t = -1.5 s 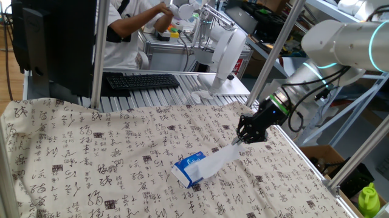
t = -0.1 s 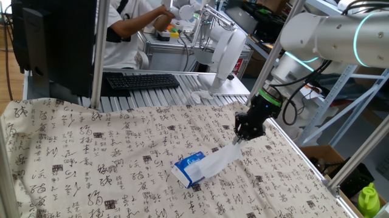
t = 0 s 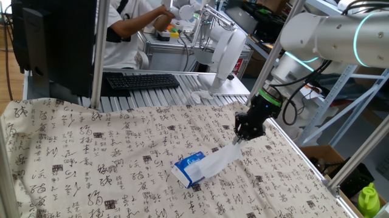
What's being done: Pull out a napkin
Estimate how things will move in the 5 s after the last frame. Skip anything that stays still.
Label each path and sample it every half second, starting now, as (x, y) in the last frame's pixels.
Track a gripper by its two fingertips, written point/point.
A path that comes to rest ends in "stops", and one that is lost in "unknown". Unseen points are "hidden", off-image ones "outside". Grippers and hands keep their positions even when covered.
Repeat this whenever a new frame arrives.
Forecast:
white napkin: (220, 160) (220, 160) (221, 160) (221, 160) (221, 160) (222, 160) (229, 158) (234, 157) (242, 156) (246, 154) (248, 153)
gripper: (233, 145)/(233, 145) (233, 145)/(233, 145) (233, 145)/(233, 145) (233, 145)/(233, 145) (233, 145)/(233, 145) (234, 144)/(234, 144) (240, 143)/(240, 143) (245, 143)/(245, 143) (252, 143)/(252, 143) (256, 139)/(256, 139) (259, 138)/(259, 138)

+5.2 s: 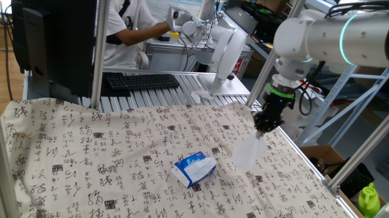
white napkin: (249, 152) (246, 156) (242, 160) (238, 165) (238, 165) (238, 166) stops
gripper: (257, 138)/(257, 138) (250, 142)/(250, 142) (245, 146)/(245, 146) (240, 153)/(240, 153) (239, 153)/(239, 153) (238, 157)/(238, 157) (237, 161)/(237, 161) (236, 161)/(237, 162) (232, 160)/(241, 163) (226, 153)/(243, 158) (229, 143)/(244, 148)

